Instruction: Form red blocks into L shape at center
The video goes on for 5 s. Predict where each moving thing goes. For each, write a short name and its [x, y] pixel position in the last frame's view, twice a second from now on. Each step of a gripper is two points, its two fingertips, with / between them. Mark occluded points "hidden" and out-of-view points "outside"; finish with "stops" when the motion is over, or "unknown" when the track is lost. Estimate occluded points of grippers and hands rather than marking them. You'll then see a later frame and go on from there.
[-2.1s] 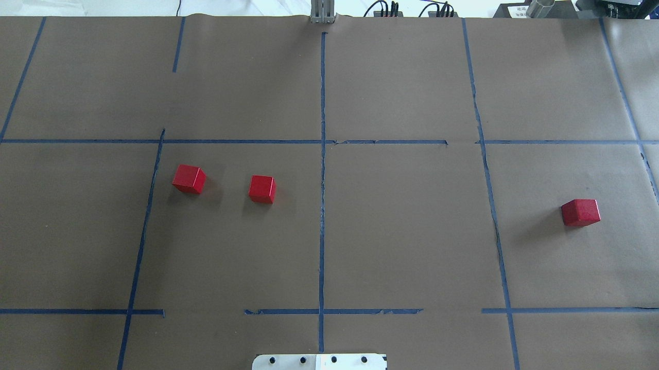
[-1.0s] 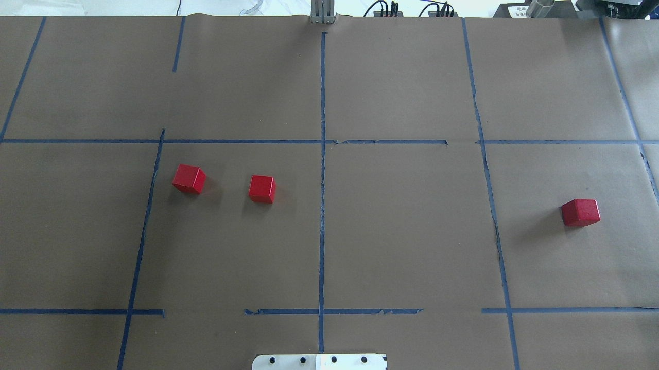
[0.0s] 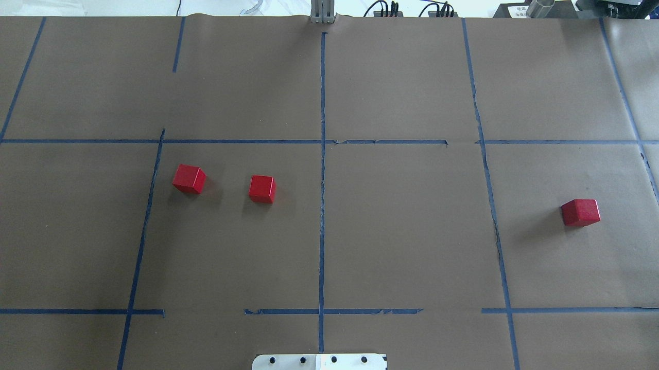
red block: [581, 213] [581, 213] [581, 213] [581, 213] [581, 213] [581, 213] [581, 213] [580, 212] [561, 206] [491, 205] [396, 219]
robot's right gripper: outside outside [657, 207]/outside [628, 200]/outside [591, 198]/[629, 195] [574, 208]/[610, 205] [570, 213]/[606, 209] [566, 212]/[601, 209] [558, 205]/[578, 202] [473, 198]/[495, 197] [380, 218]/[403, 215]

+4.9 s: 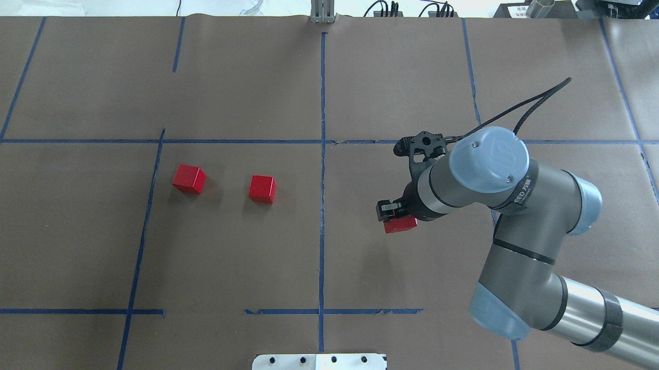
red block: [399, 219] [369, 222] [339, 224] [314, 226] [316, 227] [324, 232] stops
robot's left gripper: outside outside outside outside outside outside outside outside outside outside outside/[17, 167]
robot's right gripper: [386, 217]/[408, 214] [337, 222]/[360, 219] [313, 223]/[336, 223] [305, 222]/[328, 226] [310, 226]/[333, 228] [314, 229]/[337, 230] [314, 230]/[336, 231] [306, 231]/[344, 229] [317, 216]/[357, 216] [361, 191]/[402, 195] [425, 177]/[466, 183]

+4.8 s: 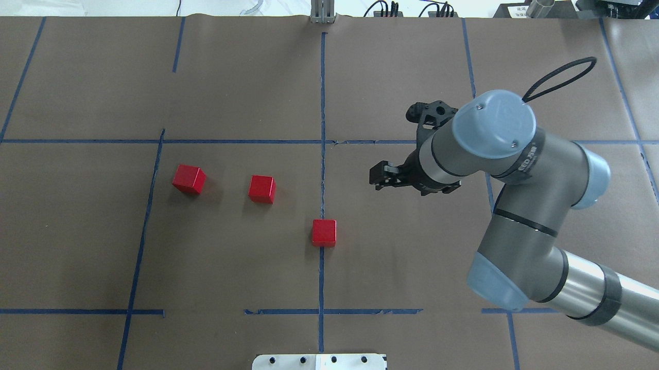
red block: [263, 189] [263, 189] [263, 189] [263, 189] [263, 189] [263, 190] [266, 185] [289, 192] [316, 203] [319, 207] [323, 209]
robot's left gripper: outside [69, 162]/[102, 171] [200, 189]/[238, 194] [228, 189]/[266, 194] [237, 188]/[275, 190] [250, 190]/[283, 191] [260, 181]/[282, 182] [285, 188]/[308, 188] [307, 202]/[330, 202] [312, 208]/[334, 209] [315, 210]/[337, 211]
robot's right gripper: [397, 183]/[438, 189] [459, 170]/[500, 175] [492, 165]/[534, 172] [499, 168]/[541, 176] [498, 169]/[540, 176] [499, 170]/[541, 177] [501, 170]/[543, 178] stops

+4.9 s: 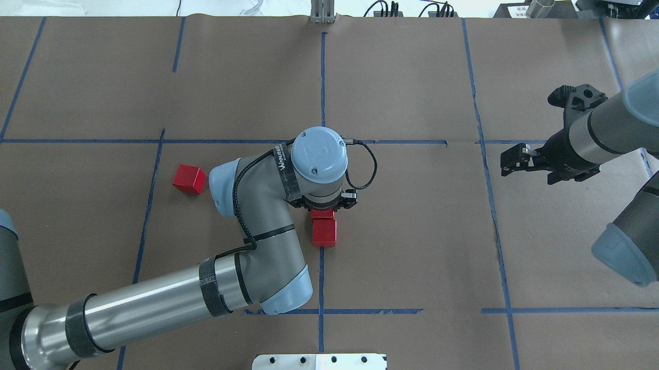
robot's left gripper: [315, 210]/[337, 211] [315, 212]/[338, 212] [316, 212]/[339, 212] [311, 210]/[343, 211] [298, 188]/[338, 188] [231, 169]/[271, 172] [174, 149]/[213, 159] [163, 151]/[199, 163] [164, 164]/[201, 172] [165, 168]/[201, 175] [173, 174]/[209, 179]
robot's right gripper: [504, 172]/[546, 180] [504, 173]/[546, 180] [504, 173]/[546, 180] [503, 173]/[545, 180] [502, 172]/[544, 179] [499, 171]/[541, 179] [497, 175]/[539, 182] [493, 181]/[535, 188] [491, 183]/[533, 189] [488, 182]/[530, 188] [485, 181]/[527, 186]

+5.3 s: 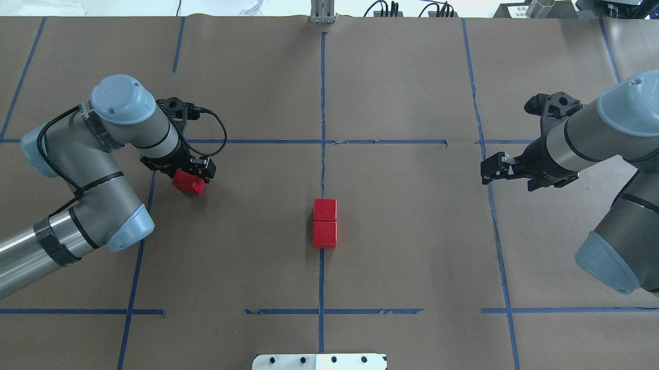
red block: [188, 179] [195, 178] [233, 177] [267, 193] [271, 201] [278, 206] [288, 209] [297, 211] [298, 211] stops
robot's left gripper: [177, 177]/[210, 182] [190, 178]/[212, 179] [225, 179]/[246, 168] [264, 206]/[275, 185] [268, 216]/[272, 193] [277, 223]/[278, 200] [290, 223]/[291, 201] [297, 226]/[297, 203] [298, 226]/[298, 203] stops

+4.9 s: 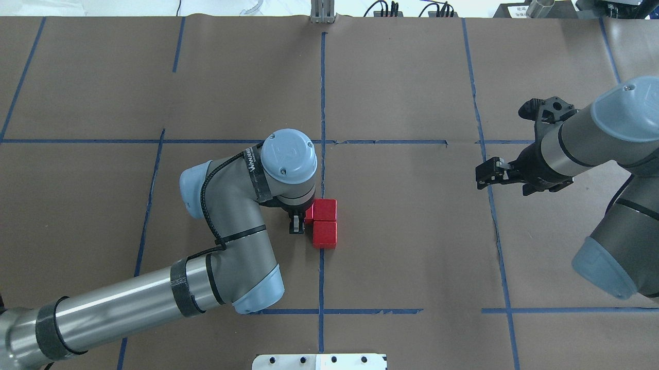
robot's left gripper: [302, 225]/[302, 203] [302, 232]/[303, 198] [302, 231]/[303, 193] [276, 214]/[284, 174] [209, 190]/[230, 150] [87, 171]/[128, 146] outside outside outside outside outside
robot's right gripper: [480, 185]/[521, 191] [480, 185]/[521, 191] [480, 186]/[521, 191] [480, 184]/[521, 190] [501, 162]/[543, 170] [550, 133]/[591, 140] [618, 124]/[657, 126] outside outside outside outside

